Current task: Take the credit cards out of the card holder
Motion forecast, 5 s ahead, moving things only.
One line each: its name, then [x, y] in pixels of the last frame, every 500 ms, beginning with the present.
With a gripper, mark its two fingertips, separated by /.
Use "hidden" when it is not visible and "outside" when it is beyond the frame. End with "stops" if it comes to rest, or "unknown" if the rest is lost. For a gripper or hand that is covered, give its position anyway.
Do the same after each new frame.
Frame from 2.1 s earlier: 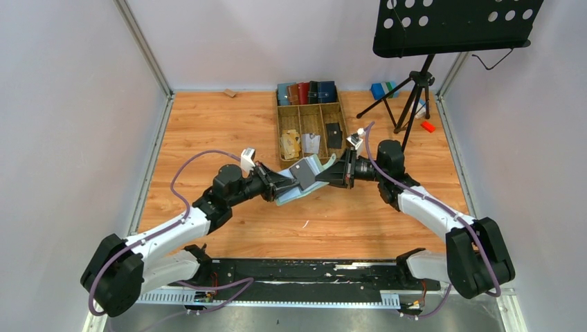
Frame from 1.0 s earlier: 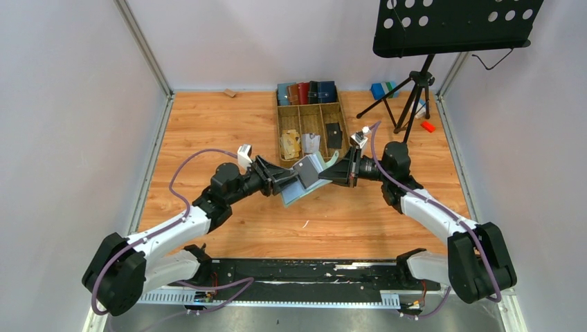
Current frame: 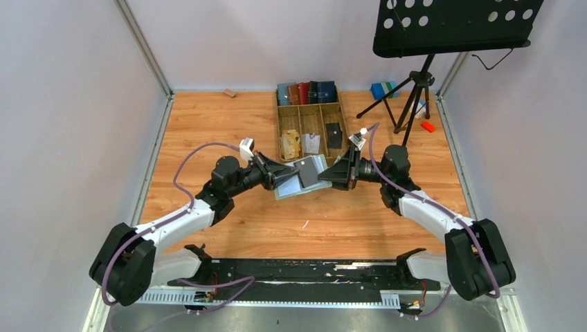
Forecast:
light blue card holder: [302, 177] [305, 178] [306, 179] [307, 178] [308, 176] [307, 174] [309, 173] [310, 172] [311, 174] [331, 188] [336, 207]
first black credit card: [307, 172] [312, 172] [312, 175] [313, 173] [314, 172] [313, 170] [306, 173] [303, 174] [302, 174] [301, 176] [313, 149]
second black credit card: hidden hidden hidden hidden hidden hidden [317, 168] [317, 168] [317, 168] [335, 185] [341, 202]
robot's left gripper: [298, 170]/[298, 170] [301, 171]/[301, 171] [299, 174]/[299, 174] [296, 178]/[296, 178] [295, 178]/[297, 174] [304, 172]/[304, 172] [296, 175]/[296, 175] [297, 175]/[298, 171] [299, 171]/[299, 171] [296, 174]/[296, 174] [312, 146]/[312, 146]
robot's right gripper: [318, 176]/[318, 180] [318, 177]/[318, 179] [321, 177]/[321, 178] [322, 178]/[322, 178] [324, 173]/[324, 174] [322, 172]/[322, 172] [326, 171]/[326, 171] [327, 170]/[327, 170] [327, 170]/[327, 170] [343, 188]/[343, 188] [349, 204]/[349, 204]

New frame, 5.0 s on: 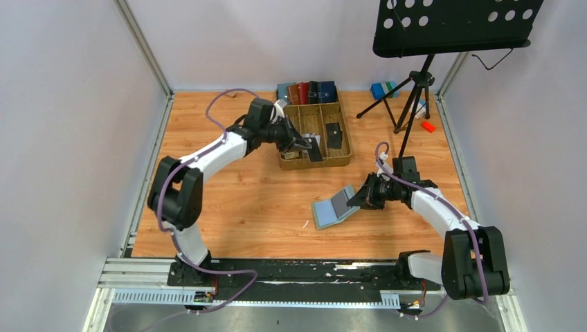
light blue card holder: [336, 207] [339, 204] [339, 202] [339, 200] [333, 189] [324, 181] [313, 180] [305, 179] stops
first black credit card: [313, 149] [325, 137] [333, 135] [335, 139] stops
second black credit card: [341, 203] [343, 198] [345, 196] [345, 195] [339, 184] [330, 177] [320, 176] [312, 176] stops
robot's left gripper: [311, 147]/[311, 147] [326, 133]/[326, 133] [334, 133]/[334, 133] [334, 134]/[337, 130] [319, 141]/[326, 135] [290, 185]/[300, 176] [301, 178]/[302, 177] stops
robot's right gripper: [348, 204]/[349, 204] [351, 200]/[352, 200] [352, 197]/[352, 197] [352, 195]/[352, 195] [347, 188]/[348, 188] [337, 172]/[338, 172] [325, 178]/[325, 178] [320, 177]/[322, 178] [322, 181]/[323, 183] [322, 180]/[322, 181] [318, 179]/[318, 180]

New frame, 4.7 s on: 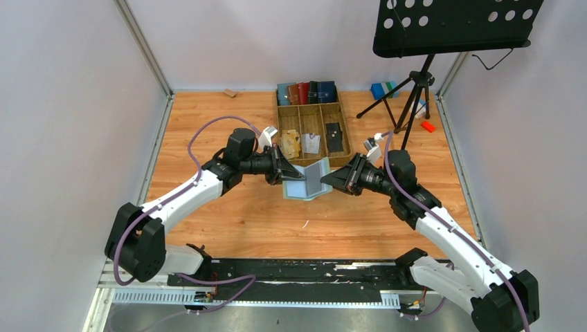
light blue card holder: [307, 180] [306, 180] [305, 180] [304, 180] [301, 180] [303, 181] [305, 183] [314, 179] [323, 172] [326, 168] [327, 164]
second black credit card: [314, 178] [313, 177] [312, 177] [311, 177] [308, 176] [310, 180] [313, 184] [315, 178] [317, 169] [317, 166] [317, 164]
robot's left gripper: [305, 179]/[305, 179] [305, 179]/[305, 179] [305, 178]/[305, 178] [306, 178]/[306, 178] [305, 178]/[305, 178] [306, 178]/[306, 178] [307, 178]/[307, 178] [313, 175]/[313, 175] [318, 167]/[319, 166] [320, 163]/[320, 163] [305, 165]/[307, 158]
robot's right gripper: [321, 180]/[322, 180] [317, 179]/[318, 180] [316, 178]/[317, 179] [315, 179]/[315, 179] [307, 177]/[308, 177] [316, 179]/[316, 179] [312, 183]/[318, 185] [302, 181]/[318, 187] [316, 170]/[331, 180] [330, 171]/[332, 172] [336, 170]/[336, 171]

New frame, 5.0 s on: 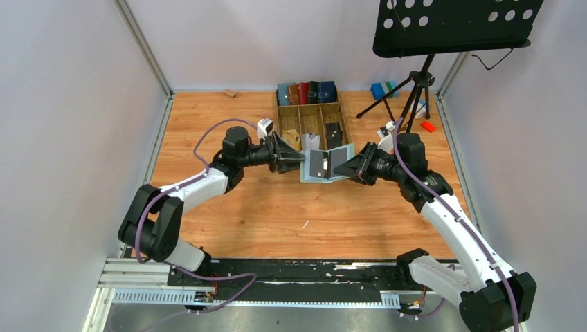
robot's left gripper: [305, 165]/[307, 158] [297, 170]/[299, 157] [297, 164]/[297, 151] [305, 161]/[306, 159] [306, 163]/[306, 163] [306, 164]/[306, 164] [306, 166]/[306, 166] [310, 166]/[310, 166] [312, 162]/[312, 162] stops
robot's right gripper: [336, 170]/[336, 171] [334, 168]/[335, 168] [332, 167]/[332, 168] [330, 167]/[331, 167] [336, 164]/[339, 168] [347, 158]/[359, 165] [334, 159]/[339, 163] [326, 166]/[330, 169] [324, 165]/[327, 169] [331, 163]/[331, 163] [330, 158]/[330, 160]

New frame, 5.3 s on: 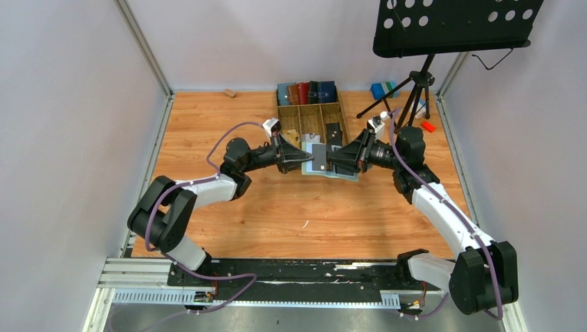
light blue card holder: [330, 160] [330, 159] [313, 168] [290, 193] [286, 200] [282, 204] [283, 198] [295, 179] [308, 156] [320, 156] [325, 160]
second black credit card: [320, 158] [327, 156] [339, 150] [336, 136] stops
robot's left gripper: [314, 157]/[314, 157] [312, 155]/[312, 154] [300, 163]/[300, 163] [284, 187]/[284, 187] [279, 195]/[279, 195] [276, 198]/[276, 198] [274, 198]/[274, 198] [281, 188]/[281, 188] [295, 153]/[295, 152] [309, 151]/[309, 151] [307, 158]/[307, 158]
robot's right gripper: [329, 155]/[329, 157] [335, 155]/[335, 155] [346, 149]/[346, 149] [345, 133]/[345, 133] [343, 124]/[343, 124] [338, 130]/[338, 130] [338, 128]/[342, 130] [337, 118]/[352, 124] [339, 152]/[348, 161] [338, 154]/[343, 163] [337, 154]/[337, 156]

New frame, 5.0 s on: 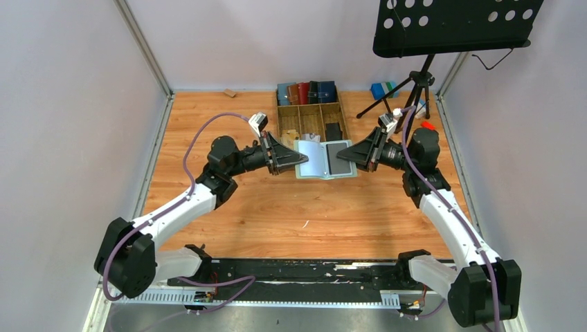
light blue card holder: [326, 160] [322, 162] [319, 165] [317, 168] [315, 170] [315, 168] [314, 166] [313, 169] [313, 173] stops
robot's left gripper: [307, 158]/[307, 158] [304, 159]/[304, 159] [300, 168]/[301, 167] [282, 152]/[289, 149] [316, 175]/[321, 172] [319, 172]/[320, 171] [318, 173]/[318, 173] [315, 174]/[316, 174] [313, 178]/[313, 178] [288, 185]/[298, 177] [296, 188]/[307, 176]
robot's right gripper: [337, 154]/[338, 156] [333, 160]/[334, 163] [334, 166]/[334, 166] [334, 164]/[335, 165] [329, 167]/[329, 168] [327, 162]/[327, 162] [326, 163]/[326, 163] [325, 164]/[325, 165] [325, 171]/[325, 171] [330, 174]/[330, 175] [328, 167]/[328, 168]

